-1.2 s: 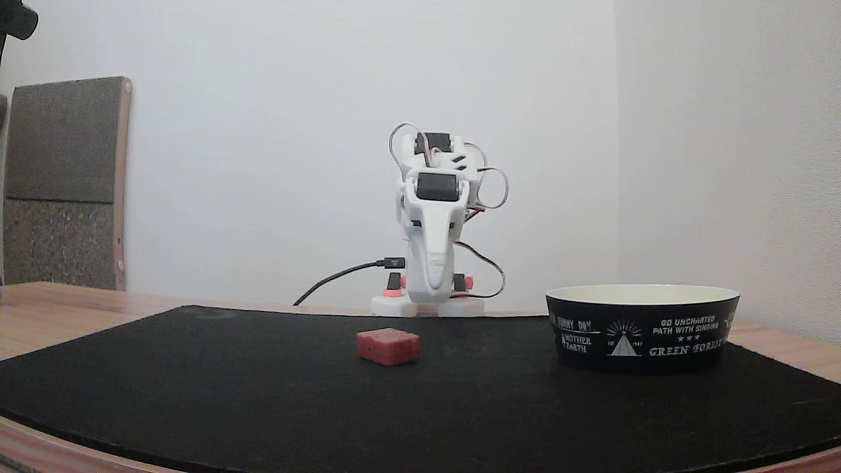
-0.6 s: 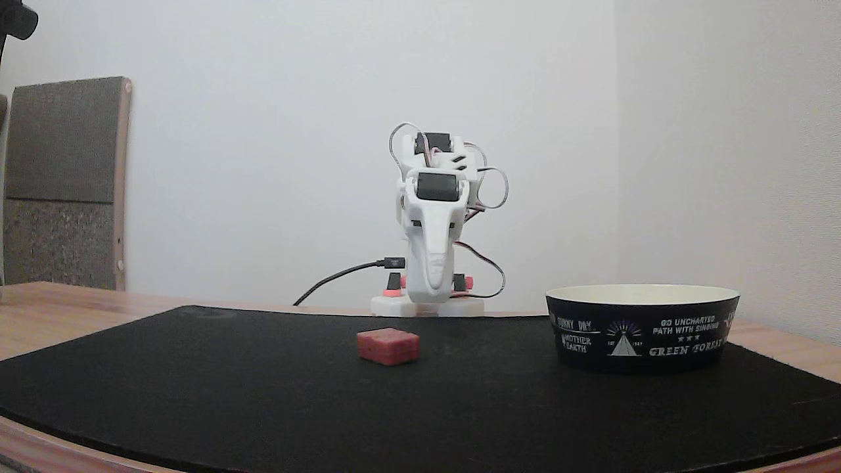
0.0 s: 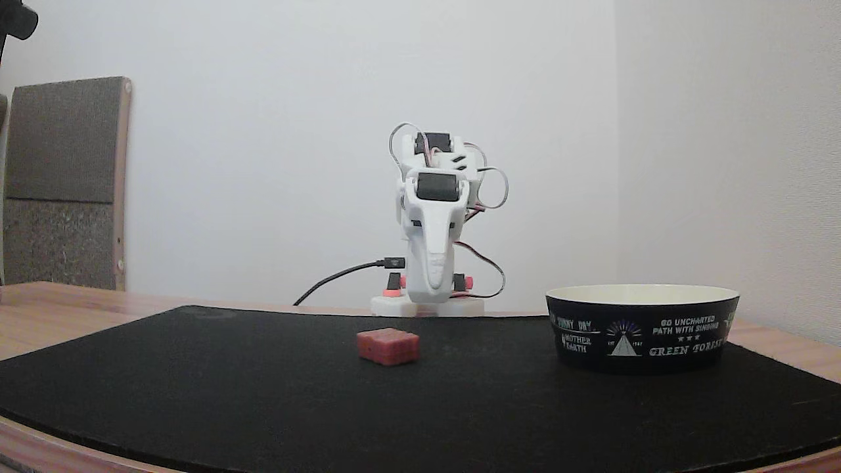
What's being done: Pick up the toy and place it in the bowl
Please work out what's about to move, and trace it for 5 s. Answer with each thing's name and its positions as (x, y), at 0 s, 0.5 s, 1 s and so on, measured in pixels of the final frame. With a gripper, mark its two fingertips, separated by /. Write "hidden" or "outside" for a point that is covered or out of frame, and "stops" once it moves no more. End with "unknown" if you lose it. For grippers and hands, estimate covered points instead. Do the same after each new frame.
red toy block: (388, 347) (388, 347) (388, 347) (388, 347) (388, 347) (387, 347) (404, 333) (494, 266) (548, 226) hidden hidden
white robot gripper: (435, 288)/(434, 298) (444, 210)/(434, 298) (419, 189)/(399, 264) (392, 245)/(335, 278) (395, 336)/(339, 339) (422, 352)/(360, 354) (414, 348)/(378, 343) (506, 268)/(469, 286) (600, 221)/(550, 262) (579, 222)/(536, 260) (454, 243)/(451, 255)

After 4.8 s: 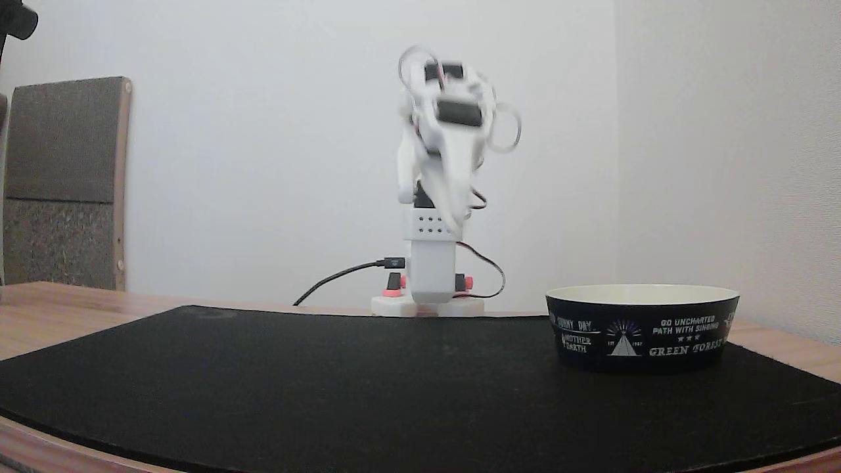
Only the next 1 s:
white robot gripper: (460, 223)/(456, 235) (444, 273)/(443, 285) (453, 273)/(451, 285)

